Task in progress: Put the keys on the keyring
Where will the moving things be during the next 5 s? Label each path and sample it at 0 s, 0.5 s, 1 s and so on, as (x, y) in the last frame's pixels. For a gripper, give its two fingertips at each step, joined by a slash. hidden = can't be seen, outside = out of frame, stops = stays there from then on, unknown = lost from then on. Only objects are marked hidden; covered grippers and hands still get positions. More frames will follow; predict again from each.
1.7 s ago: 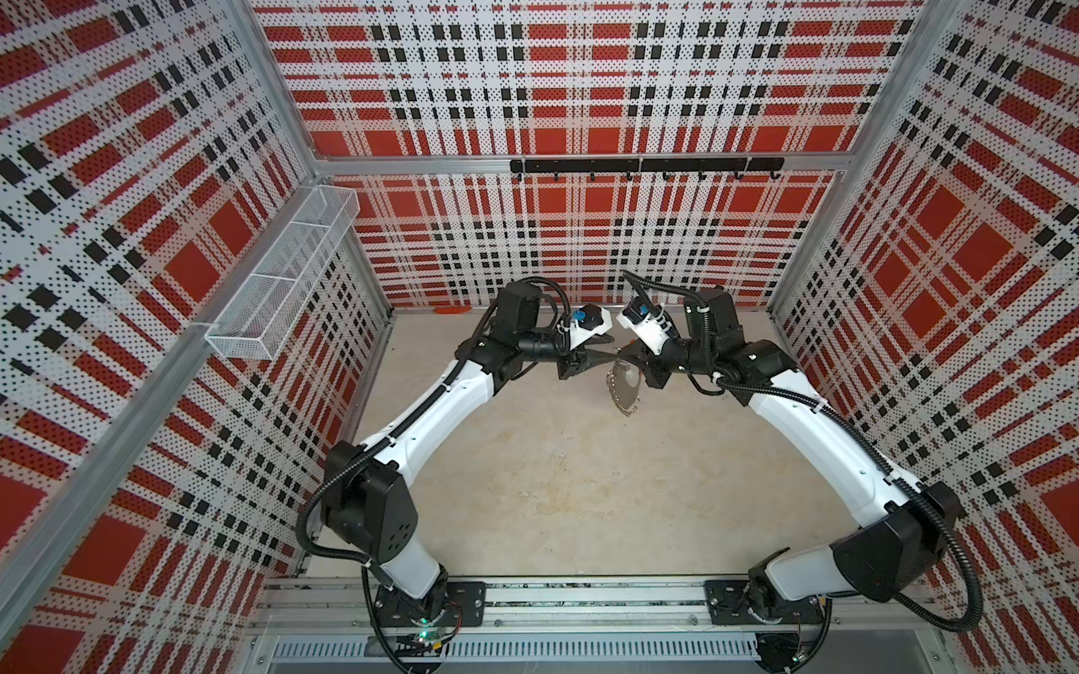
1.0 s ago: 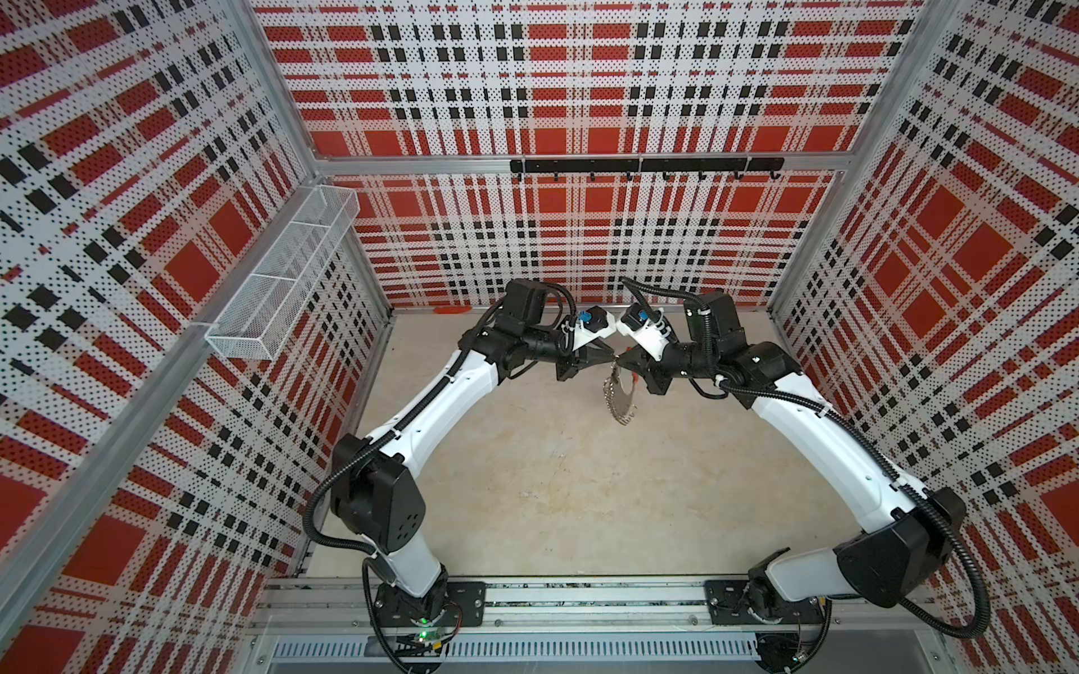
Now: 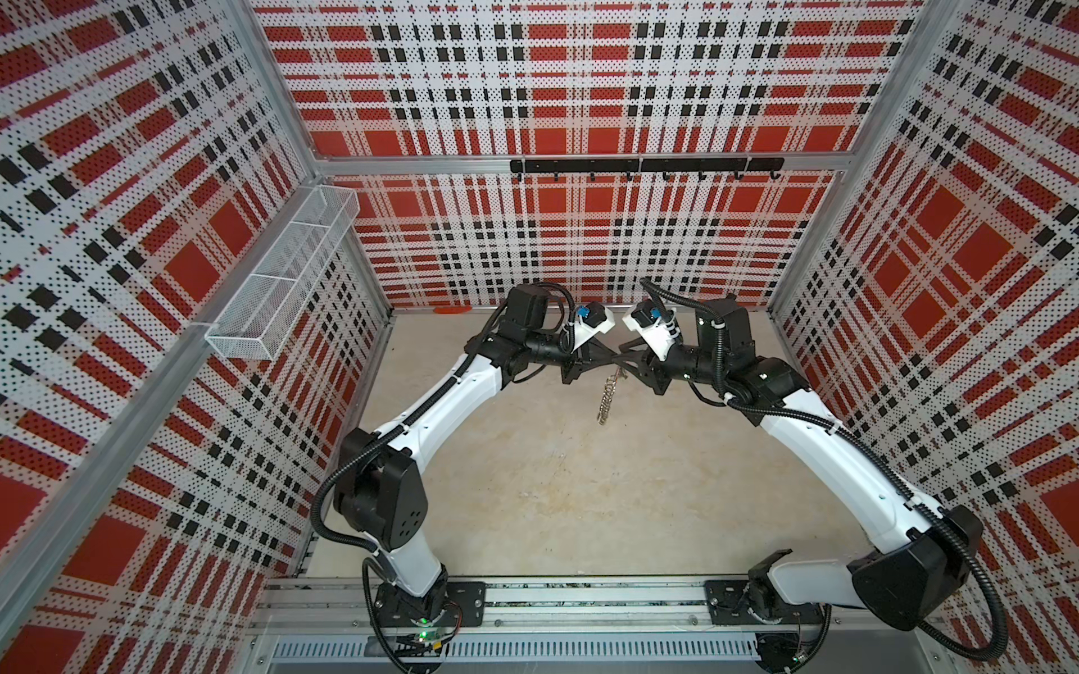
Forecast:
metal keyring plate with red handle: (609, 389) (612, 368) (613, 357) (606, 361) (595, 356) (601, 359) (619, 366) stops
robot's left gripper: (617, 358)/(617, 359) (616, 343)/(616, 343) (620, 324)/(620, 324) (622, 323)/(622, 324) (620, 322)/(620, 323) (619, 329)/(619, 329) (622, 335)/(622, 335) (623, 335)/(623, 335) (609, 324)/(613, 338) (610, 341)/(613, 357) (618, 342)/(619, 349)
robot's right gripper: (614, 359)/(621, 349) (648, 340)/(656, 334) (631, 337)/(635, 329) (626, 333)/(626, 332) (614, 333)/(615, 332) (628, 341)/(634, 331) (638, 332)/(642, 323) (629, 334)/(629, 332) (628, 324)/(628, 323) (626, 347)/(626, 346) (622, 351)/(623, 349)

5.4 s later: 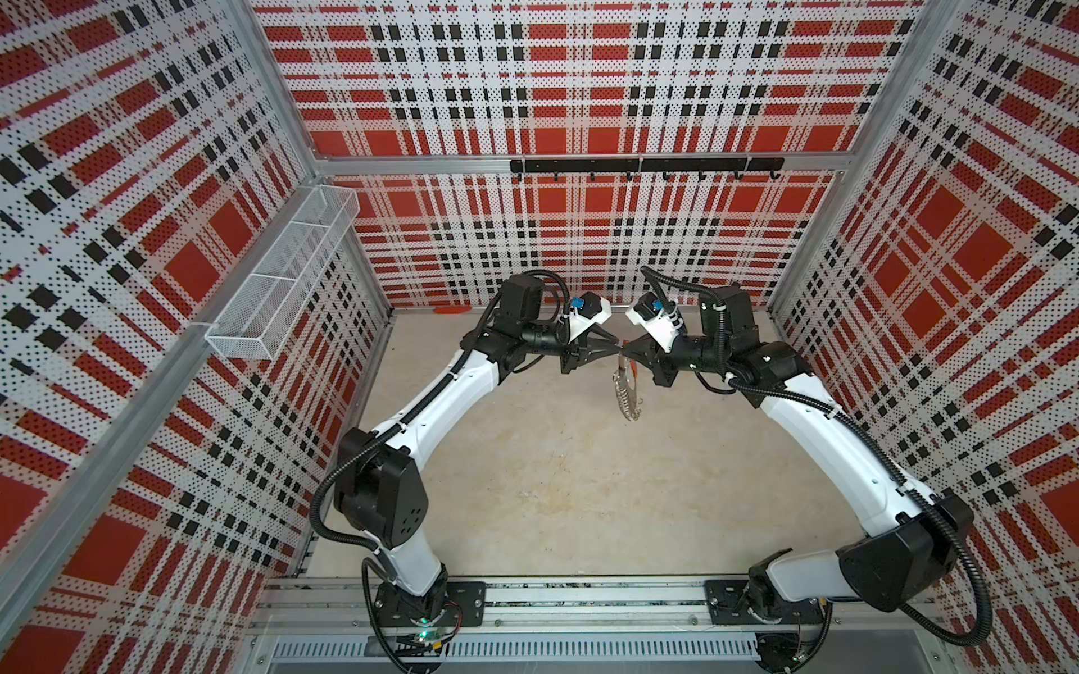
metal keyring plate with red handle: (627, 386) (614, 386) (620, 380) (621, 373) (614, 366) (605, 361) (592, 356) (587, 349) (615, 369) (606, 368) (599, 366)
robot's left gripper: (618, 343)/(620, 351) (619, 354)/(619, 354) (616, 351)/(616, 352) (617, 340)/(617, 340) (622, 339)/(622, 339) (620, 331)/(620, 331) (615, 329)/(615, 329) (612, 330)/(612, 330) (618, 335)/(618, 335) stops
robot's right gripper: (622, 351)/(623, 350) (620, 352)/(621, 351) (628, 348)/(639, 334) (638, 346)/(643, 337) (631, 338)/(632, 331) (626, 336)/(626, 335) (612, 333)/(610, 330) (611, 335)/(610, 328) (631, 322)/(642, 309) (626, 329)/(630, 323) (623, 335)/(629, 326)

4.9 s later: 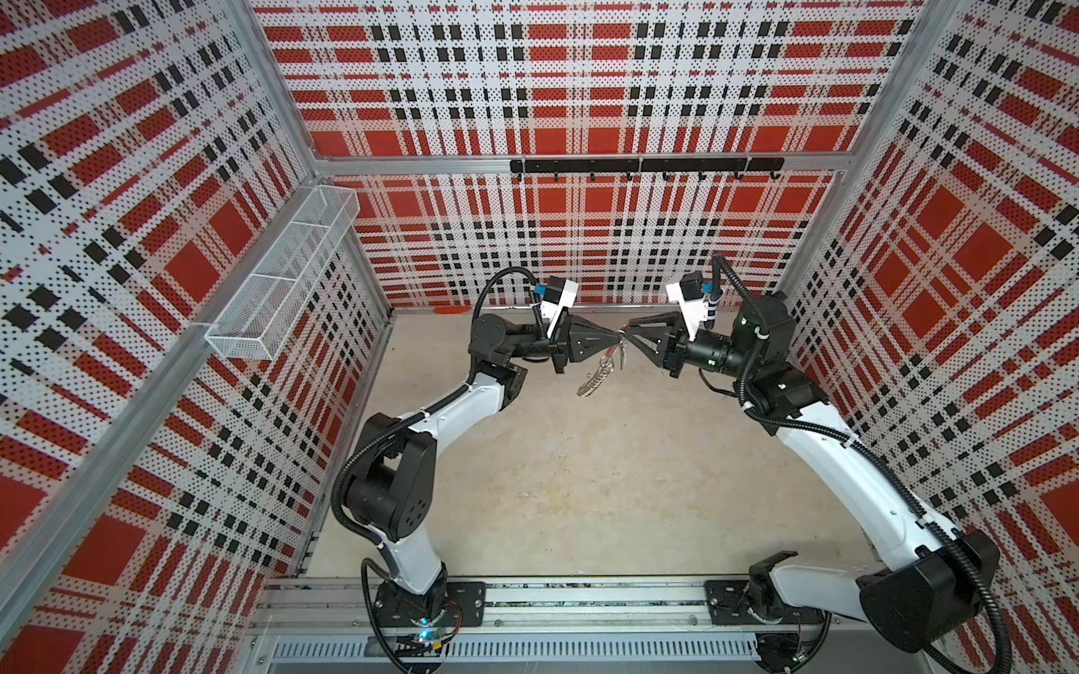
robot's right gripper: (623, 333)/(629, 325) (629, 337)/(639, 322) (624, 338)/(632, 322) (627, 329)/(634, 317) (620, 327)/(625, 318) (616, 324)/(619, 318) (616, 322)/(617, 321) (615, 335)/(616, 334) (614, 343)/(615, 342) stops

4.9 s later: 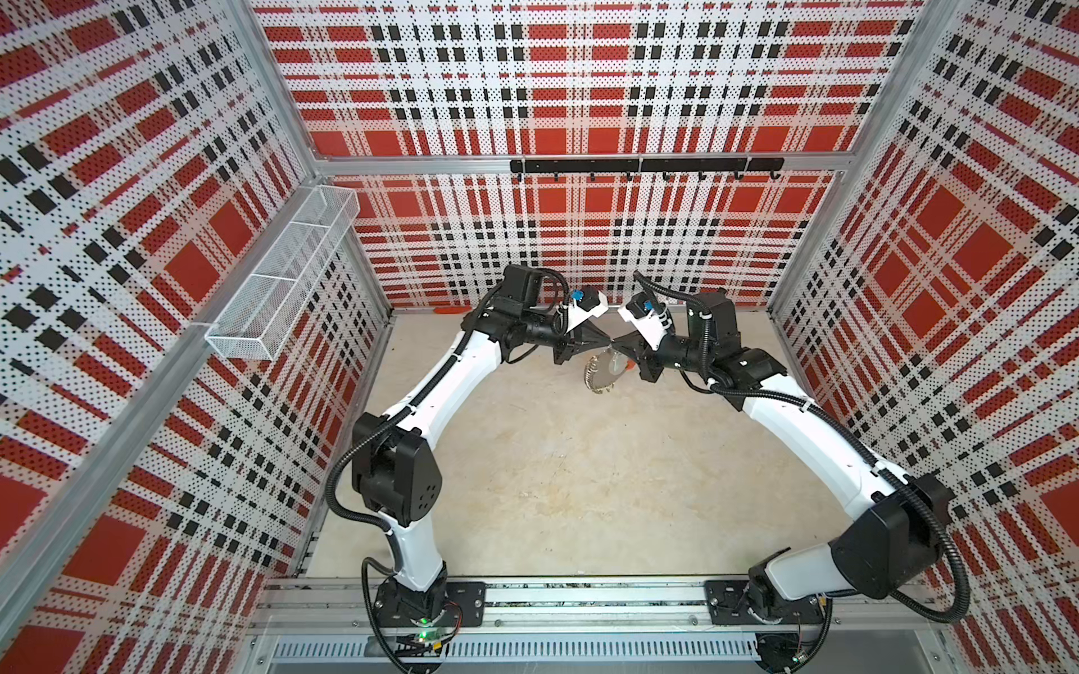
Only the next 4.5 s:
metal keyring plate with red handle: (607, 367) (609, 376) (614, 367) (614, 366) (615, 358) (626, 366) (641, 395) (646, 407) stops
robot's left gripper: (610, 340)/(610, 343) (612, 342)/(612, 343) (615, 336)/(615, 337) (617, 334)/(617, 334) (615, 324)/(615, 325) (649, 348)/(649, 348) (637, 407)/(637, 407) (592, 390)/(618, 411) (464, 366)/(507, 369) (423, 401)/(465, 397)
robot's right gripper: (612, 344)/(613, 343) (612, 349)/(618, 341) (645, 331)/(656, 321) (635, 330)/(636, 324) (638, 324)/(643, 320) (668, 329)/(684, 330) (670, 346)/(687, 349) (688, 353)/(714, 358) (715, 402)/(752, 407) (717, 394)/(761, 401)

